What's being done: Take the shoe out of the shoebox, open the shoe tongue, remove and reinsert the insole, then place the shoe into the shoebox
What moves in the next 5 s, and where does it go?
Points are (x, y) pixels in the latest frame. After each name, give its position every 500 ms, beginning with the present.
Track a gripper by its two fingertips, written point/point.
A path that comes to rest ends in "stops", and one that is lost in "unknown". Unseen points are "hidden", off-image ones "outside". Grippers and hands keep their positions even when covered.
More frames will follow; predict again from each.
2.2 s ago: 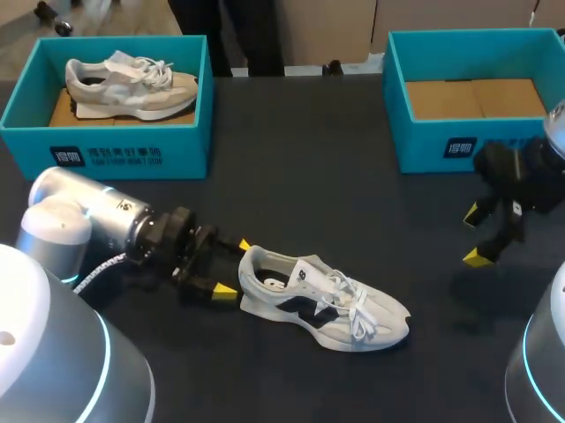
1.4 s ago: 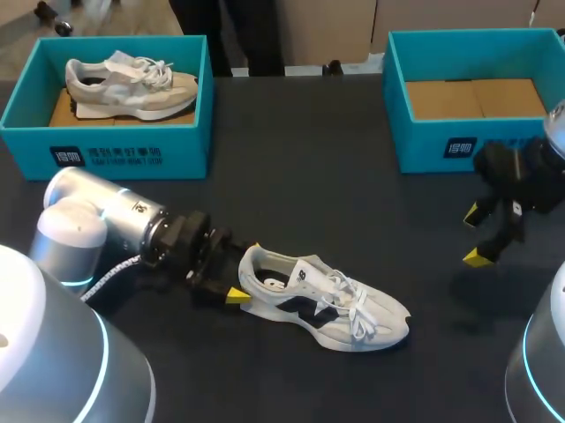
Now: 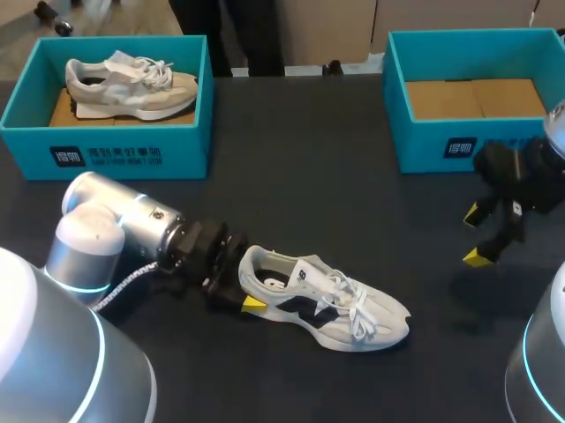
white sneaker with black logo: (322, 300) (322, 300) (323, 296) (323, 292) stops
black insole with blue edge: (321, 305) (321, 304) (322, 300) (322, 296) stops
robot's left gripper: (283, 272)/(265, 307) (287, 273)/(270, 308) (284, 272)/(270, 305) (277, 268)/(270, 302) (280, 271)/(277, 307) stops
robot's right gripper: (469, 262)/(469, 227) (469, 262)/(469, 227) (469, 262)/(469, 227) (469, 262)/(469, 227) (469, 262)/(469, 227) (469, 262)/(469, 227) (469, 262)/(469, 227) (435, 250)/(455, 221) (376, 238)/(422, 223) (340, 233)/(396, 231) (297, 242)/(353, 236)

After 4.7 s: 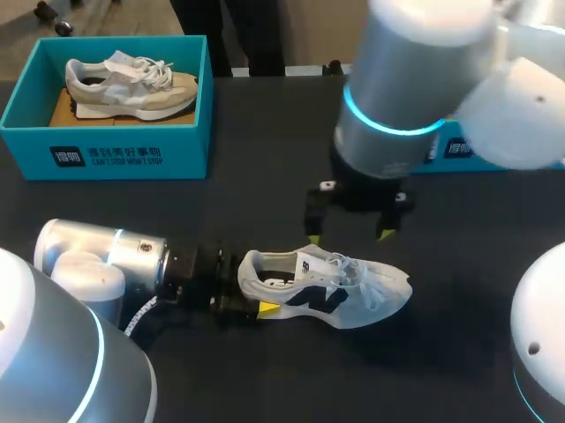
robot's right gripper: (318, 240)/(374, 235) (285, 242)/(342, 236) (267, 249)/(319, 241) (268, 273)/(317, 260) (286, 277)/(331, 259) (298, 282)/(340, 260) (312, 276)/(347, 259) (322, 269)/(343, 262) (334, 264)/(335, 264) (359, 263)/(360, 263) (379, 265)/(380, 264)

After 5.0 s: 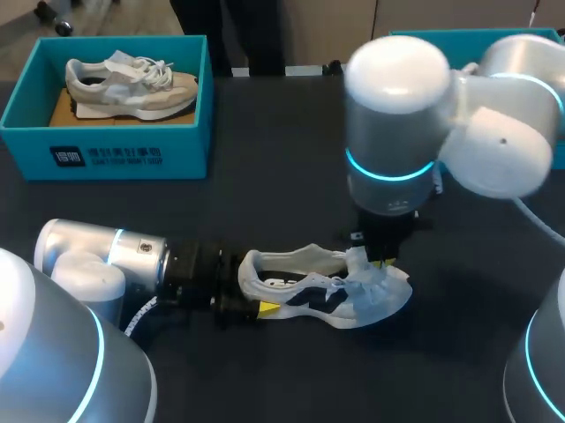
robot's right gripper: (379, 265)/(380, 264) (395, 276)/(396, 276) (389, 282)/(401, 283) (381, 265)/(426, 267) (363, 235)/(387, 226) (334, 229)/(335, 229) (323, 234)/(323, 234) (309, 247)/(309, 247) (296, 253)/(296, 253) (287, 265)/(287, 265) (285, 270)/(285, 270)

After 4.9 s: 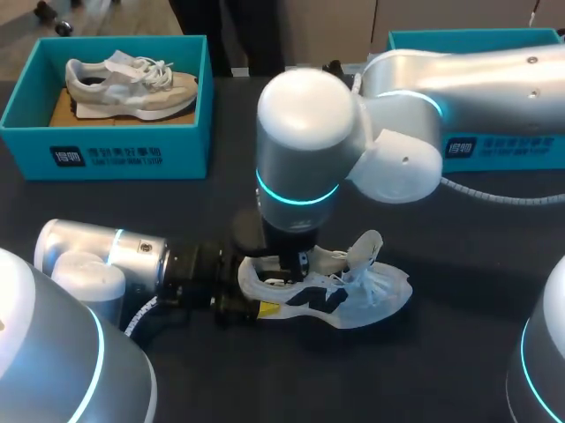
black insole with blue edge: (323, 292) (323, 292) (323, 292) (323, 292) (323, 292) (323, 292) (324, 292) (325, 291) (327, 288) (327, 284) (315, 280)
robot's right gripper: (287, 266)/(287, 266) (291, 278)/(291, 278) (318, 276)/(318, 276) (321, 284)/(319, 268) (326, 292)/(324, 276) (325, 292)/(324, 283) (324, 300)/(323, 293) (323, 297)/(323, 295) (331, 288)/(331, 287) (338, 280)/(338, 280) (319, 273)/(319, 272)

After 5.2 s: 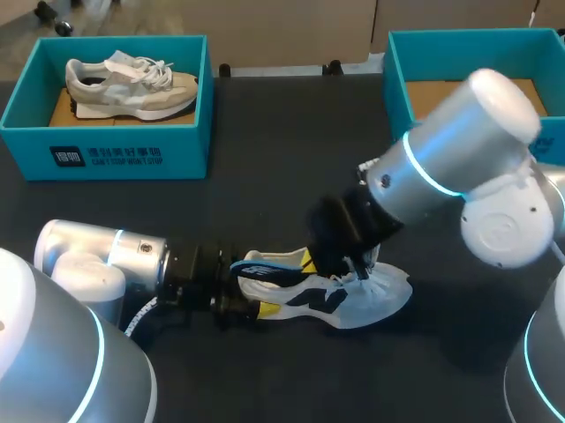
black insole with blue edge: (307, 278) (291, 273) (291, 271) (291, 271) (291, 271) (291, 271) (291, 271) (291, 271) (291, 271) (287, 270) (281, 268)
robot's right gripper: (307, 270)/(307, 270) (301, 275)/(293, 255) (303, 281)/(297, 242) (290, 268)/(289, 255) (278, 261)/(278, 261) (280, 273)/(277, 246) (280, 273)/(277, 255) (281, 272)/(277, 255) (278, 274)/(274, 260) (276, 273)/(276, 270) (265, 266)/(264, 265)

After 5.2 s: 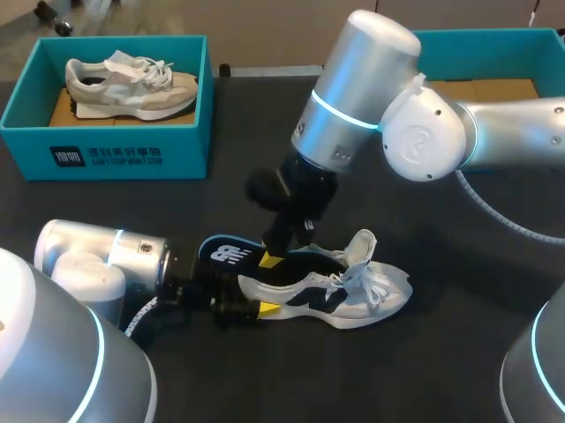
black insole with blue edge: (278, 266) (243, 233) (260, 199) (276, 166) (309, 155) (343, 138) (372, 145) (394, 158) (405, 171) (411, 171) (412, 173)
robot's right gripper: (265, 266)/(264, 265) (233, 236)/(233, 235) (253, 223)/(252, 222) (263, 169)/(263, 168) (299, 159)/(299, 158) (337, 133)/(336, 131) (355, 132)/(355, 131) (387, 165)/(387, 164) (394, 171)/(394, 170) (404, 174)/(403, 172) (404, 175)/(403, 174)

